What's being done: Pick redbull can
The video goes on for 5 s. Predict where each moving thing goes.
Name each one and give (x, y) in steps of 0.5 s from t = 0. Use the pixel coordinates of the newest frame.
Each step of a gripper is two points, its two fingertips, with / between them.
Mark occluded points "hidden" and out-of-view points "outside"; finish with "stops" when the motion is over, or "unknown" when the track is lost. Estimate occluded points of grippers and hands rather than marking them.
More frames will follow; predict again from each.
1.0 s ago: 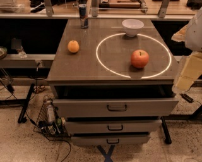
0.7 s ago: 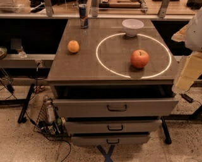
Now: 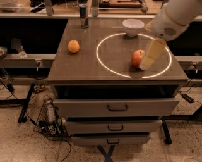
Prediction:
robot gripper: (143, 68)/(145, 28) (120, 53)/(126, 16) (98, 41)/(109, 9) (93, 38)/(105, 10) (88, 35)/(102, 11) (84, 31)/(98, 11) (80, 26)/(95, 11) (74, 21)/(91, 10) (69, 20)/(88, 9) (70, 19)/(89, 9) (71, 19)/(90, 9)

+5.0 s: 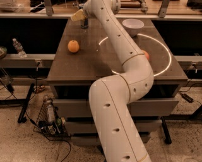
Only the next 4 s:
Red Bull can: (84, 16) (84, 16) (84, 16) (84, 16) (84, 16) (88, 15) (91, 13) (88, 9) (85, 4)
robot gripper: (71, 19)/(90, 9) (70, 19)/(89, 11) (68, 20)/(89, 12) (68, 19)/(88, 13) (71, 18)/(87, 13) (81, 14)/(91, 12) (86, 11)/(95, 9) (82, 6)/(91, 5) (80, 1)/(89, 0)

